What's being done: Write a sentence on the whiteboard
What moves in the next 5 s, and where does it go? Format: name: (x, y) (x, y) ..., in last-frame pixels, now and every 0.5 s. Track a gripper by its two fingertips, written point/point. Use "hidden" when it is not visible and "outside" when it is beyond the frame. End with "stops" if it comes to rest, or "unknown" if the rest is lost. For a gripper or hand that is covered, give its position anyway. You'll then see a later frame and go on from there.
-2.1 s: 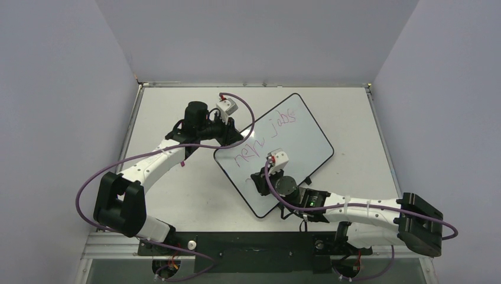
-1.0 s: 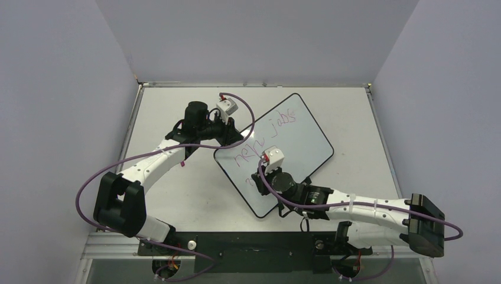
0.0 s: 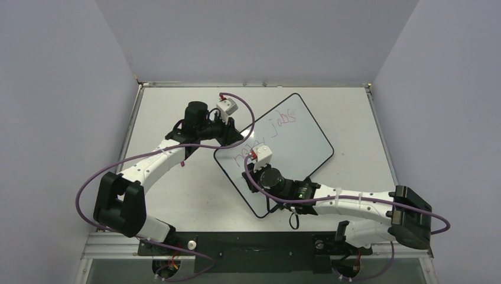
marker pen: (247, 177) (250, 177) (254, 175) (255, 174) (257, 177) (260, 179) (262, 180) (258, 176) (260, 172) (265, 174) (270, 177)
robot's right gripper: (243, 173)/(245, 172) (245, 172)/(248, 171) (251, 169)/(253, 168) (252, 169)/(254, 168) (252, 171)/(254, 169) (257, 175)/(259, 174) (258, 176)/(261, 175) (252, 171)/(255, 170) (257, 165)/(260, 164) (261, 169)/(263, 168) (266, 173)/(269, 172)

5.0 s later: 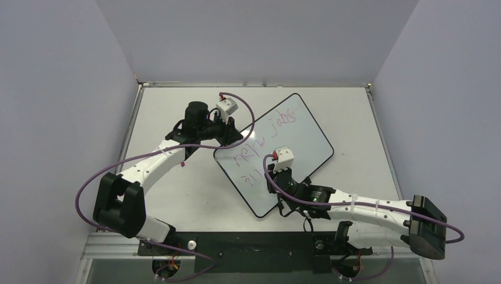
marker pen: (270, 177) (277, 166) (274, 161) (269, 160) (267, 160) (265, 166) (269, 168) (272, 165) (272, 160) stops
robot's right gripper: (266, 173)/(268, 172) (275, 159)/(278, 158) (270, 157)/(273, 156) (266, 155)/(269, 155) (263, 155)/(266, 154) (260, 161)/(263, 160) (266, 165)/(268, 164) (270, 158)/(273, 158) (272, 153)/(274, 153) (267, 153)/(270, 152) (266, 155)/(269, 155)

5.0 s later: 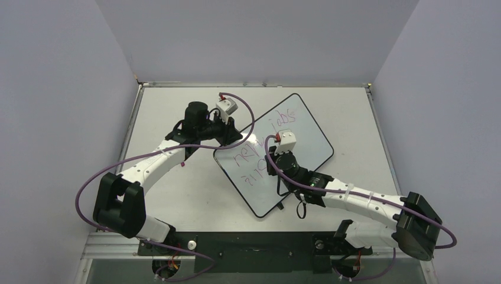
marker pen: (269, 160) (272, 163) (271, 157) (268, 154) (269, 156) (271, 157) (273, 158) (275, 155) stops
robot's right gripper: (266, 156)/(269, 155) (270, 159)/(272, 158) (270, 154)/(272, 153) (266, 151)/(269, 150) (267, 151)/(269, 151) (270, 154)/(273, 154) (270, 157)/(273, 156) (274, 152)/(277, 151) (272, 148)/(275, 147) (272, 146)/(275, 146) (276, 152)/(279, 152)

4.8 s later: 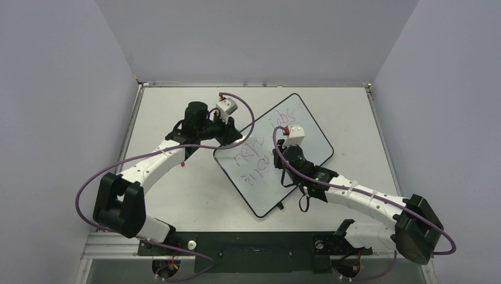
marker pen: (276, 154) (277, 154) (277, 150) (279, 148) (280, 149) (280, 146) (283, 144) (286, 146) (289, 143) (291, 138) (290, 137)
robot's right gripper: (275, 150)/(277, 149) (277, 152)/(279, 152) (273, 147)/(276, 146) (277, 144)/(279, 143) (279, 148)/(281, 148) (276, 143)/(279, 143) (282, 140)/(285, 140) (285, 146)/(287, 146) (287, 141)/(290, 141) (291, 136)/(293, 136) (289, 135)/(291, 135)

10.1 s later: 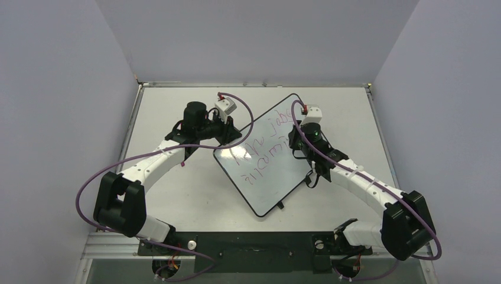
marker pen: (292, 136) (292, 137) (292, 136) (293, 132) (295, 133) (297, 136) (300, 131) (301, 127) (299, 126) stops
robot's right gripper: (290, 134)/(293, 134) (292, 138)/(294, 138) (290, 135)/(293, 135) (292, 131)/(294, 131) (294, 132)/(296, 133) (295, 135)/(298, 135) (300, 127)/(303, 128) (301, 126)/(303, 127) (298, 125)/(301, 125) (296, 125)/(299, 125) (296, 129)/(298, 129)

